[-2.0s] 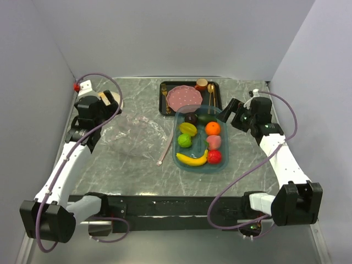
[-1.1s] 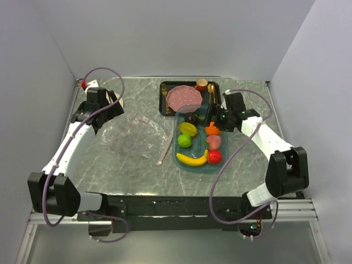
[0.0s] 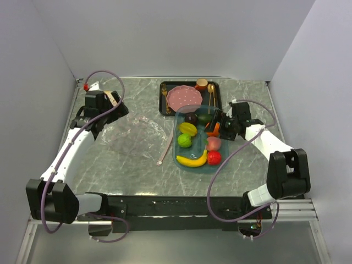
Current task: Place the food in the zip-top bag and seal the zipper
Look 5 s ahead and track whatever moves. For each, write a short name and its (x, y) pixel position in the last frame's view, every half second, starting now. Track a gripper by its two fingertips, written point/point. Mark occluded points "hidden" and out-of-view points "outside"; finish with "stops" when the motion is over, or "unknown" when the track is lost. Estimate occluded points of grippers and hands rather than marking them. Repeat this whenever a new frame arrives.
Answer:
teal plastic bin: (201, 140) (219, 141) (226, 140) (229, 140) stops
round light green fruit: (185, 141) (202, 145) (209, 144) (212, 143) stops
yellow starfruit: (188, 129) (202, 133) (209, 131) (212, 131) stops
pink peach: (213, 144) (228, 144) (236, 142) stops
orange: (213, 129) (226, 130) (233, 129) (237, 129) stops
yellow banana: (193, 161) (215, 164) (221, 163) (224, 163) (224, 163) (224, 163) (223, 161) stops
red apple: (214, 158) (234, 157) (241, 156) (244, 156) (244, 156) (243, 155) stops
dark purple fruit: (191, 118) (203, 123) (211, 121) hidden (214, 120) stops
dark green avocado: (206, 119) (219, 120) (226, 120) hidden (229, 119) stops
robot's left gripper: (111, 117)/(127, 109) (111, 118)/(128, 109) (113, 118)/(129, 110) (114, 118)/(130, 110) (115, 117)/(131, 109) (115, 117)/(131, 110) (117, 118)/(133, 110) (122, 120)/(137, 113) (153, 127)/(171, 129) (156, 137)/(173, 141) (157, 142)/(170, 146)
robot's right gripper: (205, 130)/(219, 136) (219, 129)/(233, 137) (232, 121)/(246, 131) (206, 124)/(221, 128) (201, 109)/(216, 114) (203, 109)/(219, 113) (203, 105)/(218, 110) (201, 106)/(215, 110) (207, 111)/(222, 115) (221, 126)/(236, 134) (218, 128)/(232, 135)

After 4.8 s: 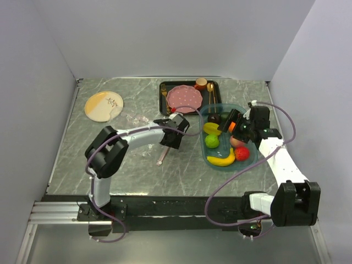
clear zip-top bag: (140, 138) (139, 136) (139, 135) (142, 133) (147, 131) (152, 131) (155, 130) (158, 131) (157, 131) stops
robot's left gripper: (159, 141)/(173, 145) (159, 141)/(169, 144) (164, 140)/(165, 141) (166, 137)/(166, 137) (172, 131)/(172, 131) (174, 129)/(174, 129) (175, 127)/(175, 127) (177, 126)/(177, 126) (167, 121)/(167, 121) (165, 125)/(165, 125) (167, 127)/(167, 127)
robot's right gripper: (219, 128)/(232, 136) (217, 130)/(230, 137) (217, 130)/(230, 138) (216, 130)/(229, 138) (203, 135)/(203, 135) (180, 130)/(180, 130) (176, 128)/(176, 128) (175, 128)/(175, 128) (180, 137)/(180, 137) (179, 131)/(183, 133) (199, 125)/(211, 128)

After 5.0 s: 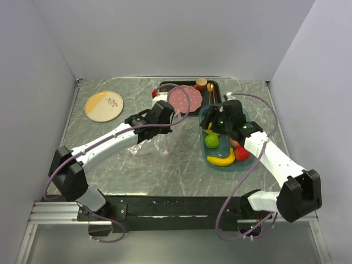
round light green fruit: (212, 141) (213, 142) (212, 142) (214, 138) (204, 132) (191, 126) (181, 124) hidden hidden hidden hidden
robot's left gripper: (167, 127)/(167, 127) (169, 127)/(169, 127) (169, 127)/(169, 127) (169, 127)/(169, 127) (169, 126)/(169, 126) (172, 124)/(172, 124) (174, 124)/(174, 124) (174, 123)/(174, 123) (171, 123)/(171, 123) stops
robot's right gripper: (201, 124)/(214, 128) (210, 138)/(224, 143) (208, 139)/(218, 143) (209, 138)/(219, 141) (208, 123)/(217, 127) (189, 123)/(196, 127) (178, 121)/(185, 125) (173, 126)/(181, 130) (181, 122)/(194, 126) (213, 126)/(225, 132) (214, 130)/(225, 136)

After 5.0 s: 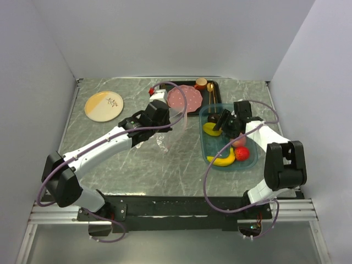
yellow starfruit: (212, 129) (211, 127) (211, 125) (210, 124) (210, 122) (210, 120) (211, 125) (212, 131) (212, 133) (214, 131) (202, 128)
robot's right gripper: (214, 129)/(225, 135) (211, 128)/(219, 133) (212, 127)/(217, 130) (212, 118)/(219, 120) (209, 125)/(215, 127) (209, 124)/(216, 125) (206, 119)/(215, 120) (206, 127)/(217, 128) (207, 129)/(214, 129) (209, 128)/(217, 129) (203, 117)/(209, 119)

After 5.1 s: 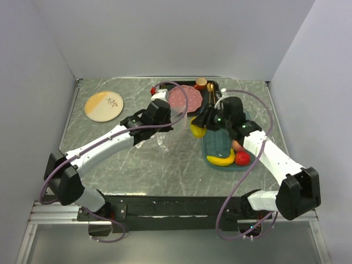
yellow starfruit: (198, 128) (186, 130) (173, 131) (144, 137) stops
pink peach: (239, 144) (239, 144) (239, 144) (239, 144) (239, 144) (240, 144) (240, 140) (221, 131) (191, 125) (182, 123) (180, 124)
robot's right gripper: (193, 122)/(199, 123) (182, 124)/(187, 126) (173, 117)/(180, 120) (193, 114)/(206, 119) (231, 133)/(246, 142) (234, 142)/(249, 149) (234, 138)/(247, 144) (218, 123)/(230, 130) (181, 123)/(190, 127) (174, 123)/(184, 127) (172, 124)/(185, 129)

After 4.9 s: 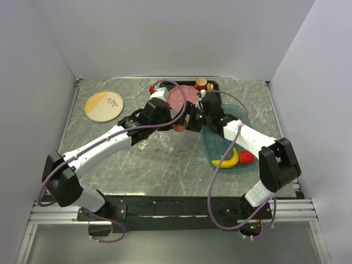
orange: hidden hidden (236, 131) (236, 131) (236, 131) (236, 129) (230, 130) (197, 128) (177, 129) (164, 132) (153, 132)
robot's right gripper: (171, 123)/(183, 127) (186, 117)/(200, 122) (220, 123)/(236, 130) (228, 129)/(244, 136) (228, 128)/(244, 135) (230, 126)/(242, 132) (226, 126)/(239, 133) (191, 128)/(201, 131) (176, 127)/(185, 130) (175, 125)/(187, 128) (199, 114)/(213, 119)

